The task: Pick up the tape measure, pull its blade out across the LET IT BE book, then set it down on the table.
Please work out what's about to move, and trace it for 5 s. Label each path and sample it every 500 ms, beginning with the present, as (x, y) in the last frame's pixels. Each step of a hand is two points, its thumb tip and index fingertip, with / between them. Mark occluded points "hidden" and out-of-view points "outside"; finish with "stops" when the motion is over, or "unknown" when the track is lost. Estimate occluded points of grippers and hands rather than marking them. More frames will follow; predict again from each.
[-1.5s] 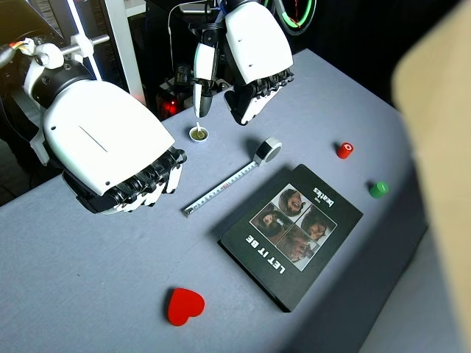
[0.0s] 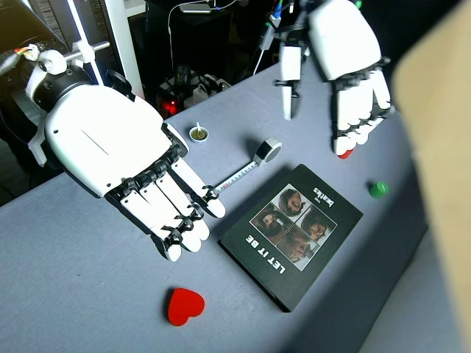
grey tape measure: (267, 151) (267, 151) (267, 151) (267, 151) (267, 151) (267, 151) (267, 151) (267, 151) (266, 150) (262, 146) (265, 141)
left robot hand: (179, 158)/(221, 214) (179, 159)/(220, 215) (178, 159)/(218, 216) (178, 160)/(217, 217) (178, 160)/(217, 216) (179, 160)/(216, 216) (179, 160)/(217, 215) (179, 160)/(217, 214) (179, 160)/(218, 213) (179, 160)/(218, 213) (188, 151)/(234, 202)
right robot hand: (289, 118)/(339, 152) (282, 119)/(323, 152) (274, 120)/(307, 152) (266, 121)/(291, 153) (263, 125)/(286, 157) (259, 129)/(280, 160) (259, 134)/(279, 164) (260, 138)/(278, 167) (259, 139)/(276, 168) (261, 140)/(267, 157) (265, 134)/(269, 154)

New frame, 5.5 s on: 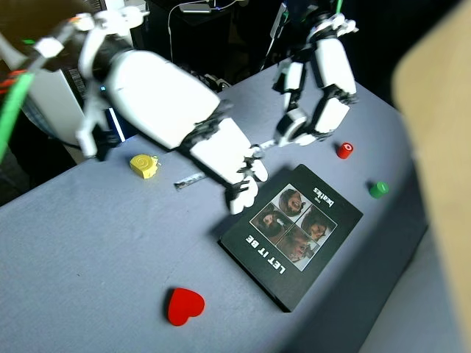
grey tape measure: (291, 126) (311, 135) (327, 144) (337, 144) (339, 146) (340, 146) (341, 146) (341, 146) (341, 146) (340, 146) (338, 146)
left robot hand: (219, 141)/(263, 179) (244, 161)/(274, 189) (255, 179)/(278, 199) (262, 191)/(285, 209) (274, 197)/(293, 213) (277, 199)/(291, 213) (278, 200)/(289, 212) (276, 201)/(283, 211) (276, 201)/(283, 211) (267, 202)/(275, 212) (259, 202)/(267, 213)
right robot hand: (288, 116)/(297, 141) (307, 124)/(318, 150) (321, 134)/(333, 158) (329, 137)/(343, 158) stops

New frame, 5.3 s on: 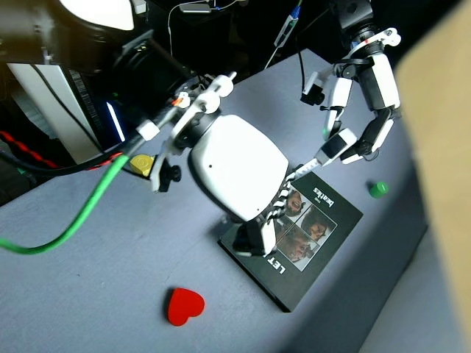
grey tape measure: (336, 146) (338, 146) (339, 146) (339, 146) (339, 146) (337, 146) (337, 146) (339, 145) (344, 145) (350, 146) (352, 146)
left robot hand: (254, 202)/(263, 213) (244, 216)/(254, 229) (234, 230)/(245, 245) (219, 246)/(233, 264) (202, 264)/(218, 284) (193, 276)/(208, 298) (192, 268)/(209, 297) (205, 230)/(238, 295) (218, 183)/(273, 264) (217, 159)/(277, 224) (214, 155)/(271, 216)
right robot hand: (327, 140)/(343, 160) (328, 140)/(344, 160) (329, 140)/(345, 160) (329, 140)/(345, 160) (329, 140)/(345, 160) (327, 140)/(344, 160) (327, 140)/(344, 160) (330, 138)/(345, 158) (337, 137)/(350, 156) (342, 139)/(356, 157) (344, 139)/(358, 156)

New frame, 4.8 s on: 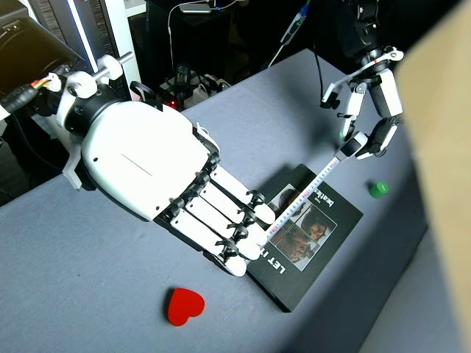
grey tape measure: (352, 146) (353, 145) (350, 146) (348, 145) (339, 141) (311, 127) (299, 132) (292, 136) (287, 141) (292, 148) (292, 148)
left robot hand: (215, 156)/(272, 220) (213, 153)/(270, 211) (209, 149)/(266, 190) (204, 149)/(255, 189) (199, 149)/(247, 196) (202, 143)/(252, 188) (204, 143)/(254, 179) (205, 142)/(256, 175) (206, 141)/(258, 171) (202, 144)/(254, 174) (184, 156)/(227, 189)
right robot hand: (344, 140)/(358, 157) (345, 139)/(359, 155) (342, 140)/(355, 156) (340, 138)/(354, 155) (332, 133)/(345, 151) (305, 120)/(316, 138) (293, 125)/(304, 143) (289, 126)/(303, 147) (286, 128)/(307, 152) (295, 126)/(331, 156) (319, 125)/(361, 154)

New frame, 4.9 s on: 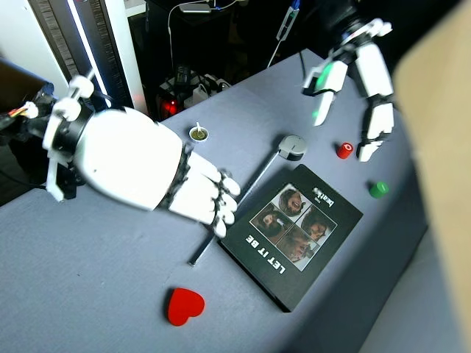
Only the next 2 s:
left robot hand: (188, 156)/(238, 193) (171, 158)/(184, 176) (165, 151)/(171, 162) (165, 151)/(172, 164) (166, 152)/(174, 165)
right robot hand: (317, 124)/(362, 160) (325, 126)/(359, 133) (301, 126)/(321, 123) (229, 124)/(248, 123) (213, 121)/(241, 122)

